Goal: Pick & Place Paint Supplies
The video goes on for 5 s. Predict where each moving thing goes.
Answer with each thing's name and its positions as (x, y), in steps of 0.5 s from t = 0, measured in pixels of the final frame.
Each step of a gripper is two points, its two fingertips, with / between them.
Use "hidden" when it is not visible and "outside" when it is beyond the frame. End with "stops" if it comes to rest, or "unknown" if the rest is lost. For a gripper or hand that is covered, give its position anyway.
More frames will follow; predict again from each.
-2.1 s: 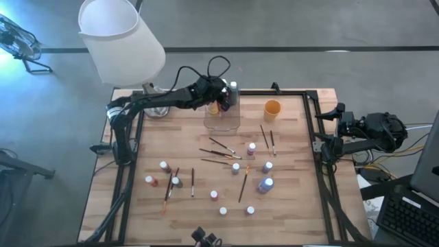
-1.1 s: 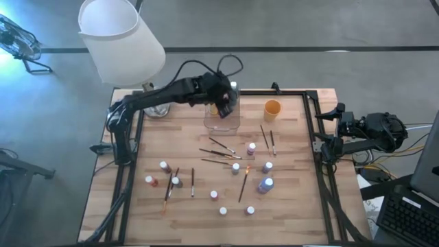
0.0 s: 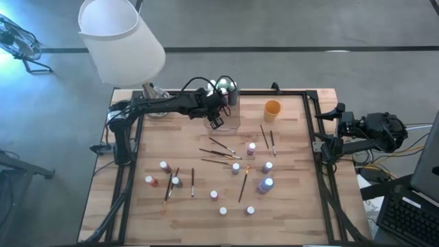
robot's left gripper: (211, 104)/(214, 110) (210, 100)/(214, 106) (214, 103)/(218, 109) (219, 94)/(223, 100) (228, 105)/(232, 111) (227, 116)/(229, 124) (208, 122)/(210, 131) (193, 126)/(195, 134) (189, 129)/(192, 136) (189, 129)/(191, 137) (184, 133)/(185, 140)
robot's right gripper: (312, 133)/(314, 117) (312, 133)/(314, 117) (312, 133)/(314, 117) (312, 133)/(314, 117) (312, 133)/(314, 117) (312, 133)/(314, 117) (312, 133)/(314, 117) (312, 133)/(314, 117) (312, 133)/(314, 117) (312, 133)/(314, 117) (319, 128)/(318, 111)

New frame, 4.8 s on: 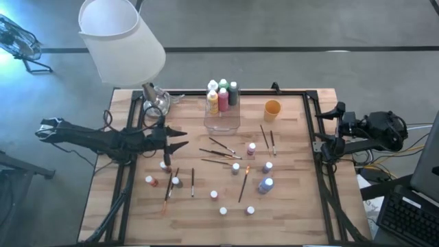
robot's left gripper: (186, 132)/(187, 140) (179, 138)/(179, 146) (175, 141)/(175, 149) (170, 141)/(170, 149) stops
robot's right gripper: (313, 134)/(314, 117) (327, 122)/(322, 106) (284, 144)/(284, 127) (277, 156)/(275, 140) (275, 177)/(272, 159) (277, 189)/(275, 171) (273, 191)/(273, 172) (270, 192)/(272, 174) (269, 192)/(271, 174) (268, 191)/(270, 173) (265, 192)/(267, 174)

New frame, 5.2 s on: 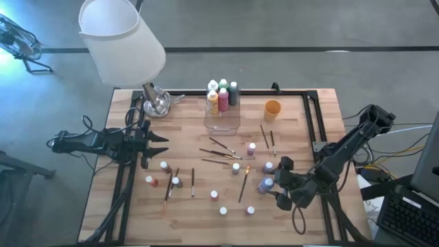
large blue paint bottle: (265, 185) (265, 185) (265, 185) (266, 185) (267, 181) (263, 160) (252, 125) (244, 107) (240, 104) (236, 103) (234, 103)
robot's right gripper: (265, 191)/(267, 175) (266, 187)/(267, 177) (266, 186)/(267, 179) (266, 186)/(267, 179) (269, 183)/(269, 177) (264, 159)/(265, 152) (253, 121)/(255, 115) (245, 102)/(248, 97) (236, 101)/(238, 96) (233, 98)/(235, 94) (233, 96)/(235, 92)

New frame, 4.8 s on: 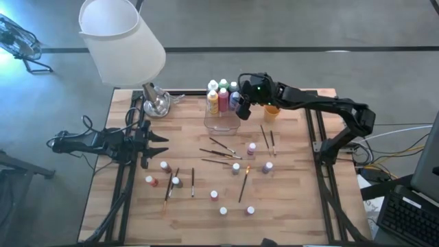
robot's right gripper: (233, 97)/(235, 93) (232, 97)/(234, 93) (231, 99)/(233, 95) (232, 99)/(235, 94) (232, 97)/(236, 89) (245, 96)/(248, 88) (259, 105)/(261, 97) (279, 123)/(280, 114) (295, 126)/(295, 120) (300, 132)/(300, 128) (303, 137)/(303, 135)

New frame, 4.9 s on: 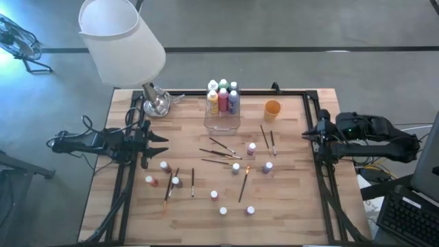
robot's left gripper: (169, 141)/(169, 149) (170, 141)/(169, 149) (169, 141)/(169, 149) (169, 141)/(169, 149) (169, 141)/(169, 149) (169, 141)/(169, 149) (169, 137)/(168, 145) (169, 141)/(168, 149) (173, 144)/(174, 152) (161, 154)/(163, 162) (153, 163)/(156, 171)
robot's right gripper: (302, 137)/(302, 135) (305, 137)/(306, 133) (305, 138)/(305, 132) (305, 139)/(306, 131) stops

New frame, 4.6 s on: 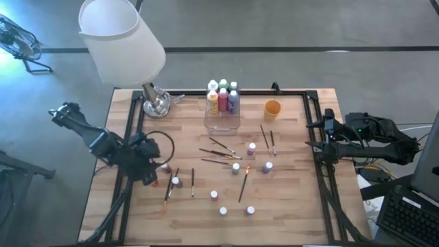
robot's left gripper: (159, 156)/(162, 164) (152, 165)/(154, 173) (145, 173)/(147, 181) (141, 177)/(143, 185) (144, 182)/(146, 189) (145, 180)/(147, 187) (149, 178)/(151, 184) (150, 176)/(152, 183) stops

